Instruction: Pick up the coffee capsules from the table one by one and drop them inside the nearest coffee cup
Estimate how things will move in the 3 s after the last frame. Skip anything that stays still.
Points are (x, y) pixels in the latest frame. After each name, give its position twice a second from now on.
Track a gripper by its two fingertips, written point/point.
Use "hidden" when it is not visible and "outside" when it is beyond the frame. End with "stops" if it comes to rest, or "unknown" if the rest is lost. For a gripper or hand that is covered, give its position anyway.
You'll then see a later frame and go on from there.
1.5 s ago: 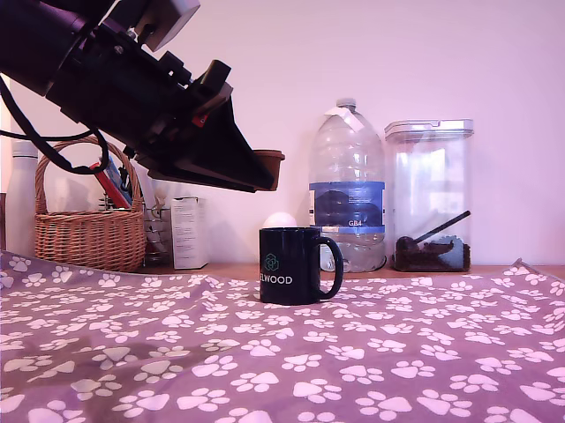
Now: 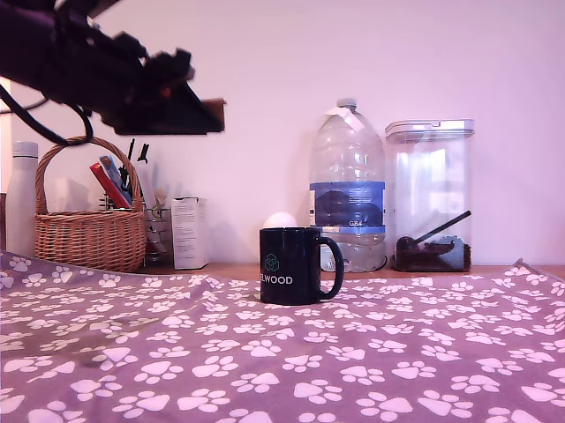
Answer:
brown coffee capsule: (208, 115) (253, 141) (282, 169) (284, 194) (286, 213) hidden hidden
black robot gripper: (220, 127)/(215, 126) (262, 151)/(260, 149) (287, 179)/(289, 177) (287, 205)/(290, 202) (288, 223)/(293, 220) (286, 211)/(300, 209) (285, 204)/(304, 202)

